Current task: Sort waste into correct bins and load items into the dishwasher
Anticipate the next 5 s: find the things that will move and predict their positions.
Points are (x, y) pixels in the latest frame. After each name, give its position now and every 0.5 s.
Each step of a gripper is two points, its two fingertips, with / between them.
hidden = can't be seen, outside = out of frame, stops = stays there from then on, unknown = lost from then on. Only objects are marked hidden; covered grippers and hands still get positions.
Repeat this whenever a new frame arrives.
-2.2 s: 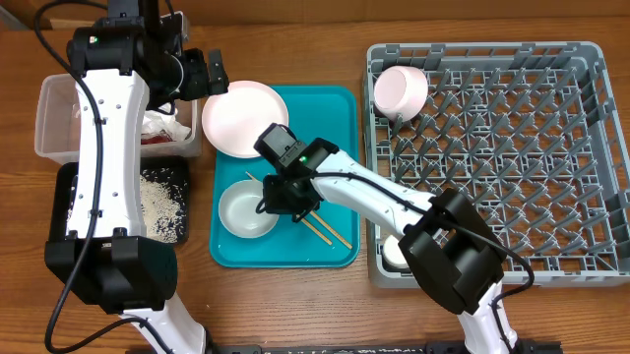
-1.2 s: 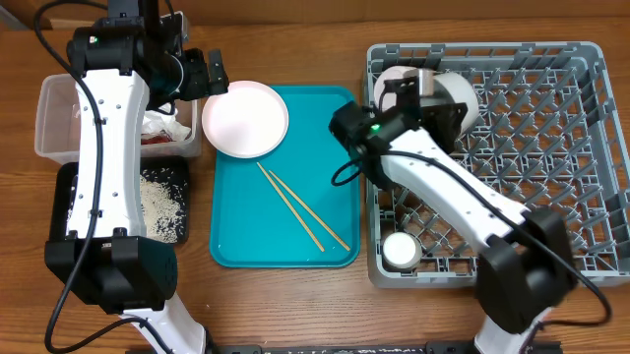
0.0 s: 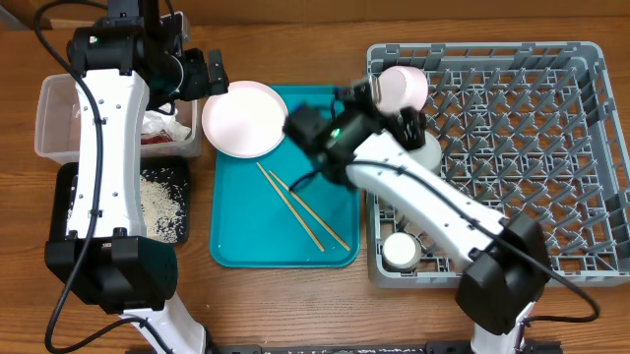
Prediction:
pink plate: (245, 119) (245, 119) (246, 119) (251, 123) (290, 113) (405, 40) (471, 64) (461, 77) (455, 89) (453, 94) (453, 94)
robot's right gripper: (380, 131)/(425, 117) (289, 87)/(330, 90) (273, 129)/(298, 134) (284, 142)/(291, 143) (320, 128)/(321, 128) (499, 64)/(500, 64) (501, 91)/(501, 91) (490, 98)/(490, 98) (461, 97)/(498, 101) (337, 121)/(380, 114) (293, 195)/(324, 179)

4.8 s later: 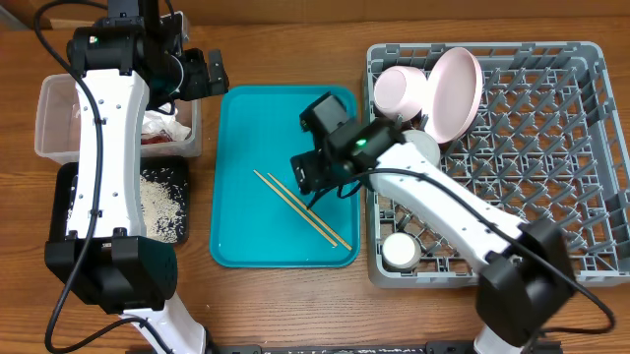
wooden chopstick: (310, 211) (310, 211) (311, 210) (312, 209) (312, 208) (315, 207) (320, 204) (363, 184) (416, 159) (446, 185) (454, 198)
robot's right gripper: (298, 182)/(333, 168) (293, 204)/(320, 186) (296, 209)/(322, 189) (298, 202)/(314, 191) (296, 184)/(318, 172) (303, 198)/(324, 185) (313, 193)/(316, 191) (314, 162)/(314, 162) (420, 134)/(420, 134) (440, 167)/(445, 166) (408, 163)/(434, 156)

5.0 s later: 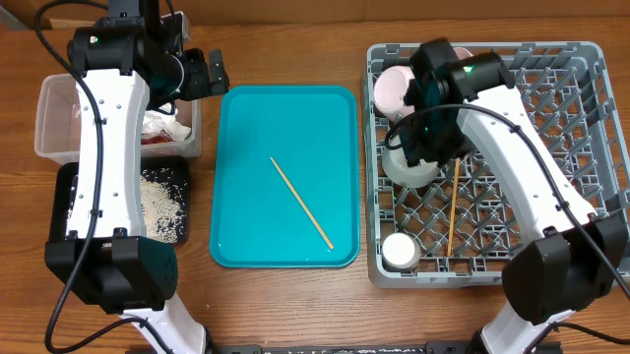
wooden chopstick: (301, 203) (301, 203) (301, 203) (301, 203) (300, 202) (301, 198) (375, 171) (448, 176) (445, 197) stops
robot's right gripper: (408, 163)/(434, 156) (314, 166)/(338, 155) (294, 187)/(313, 176) (296, 199)/(311, 190) (294, 199)/(296, 198) (298, 200)/(298, 200) (373, 149)/(373, 149) (448, 158)/(459, 158) (437, 147)/(495, 149) (492, 187)/(562, 193) (516, 167)/(586, 170)

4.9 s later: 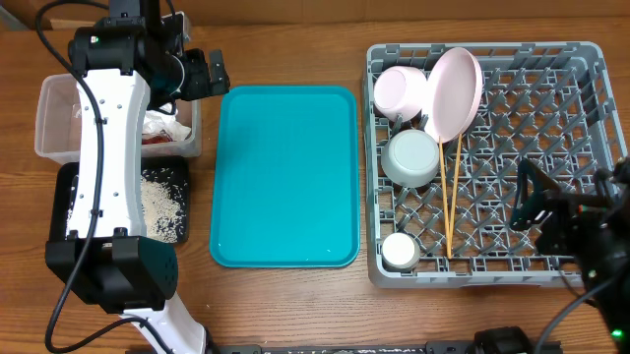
robot's left gripper: (179, 96)/(228, 83) (179, 95)/(228, 82) (179, 95)/(228, 82) (179, 95)/(228, 82) (179, 95)/(228, 82) (179, 95)/(228, 82) (171, 97)/(221, 85) (139, 73)/(201, 71) (171, 177)/(226, 181) (182, 204)/(234, 209) (183, 206)/(235, 210)
robot's right gripper: (528, 164)/(600, 170) (462, 191)/(517, 182) (442, 205)/(490, 194) stops

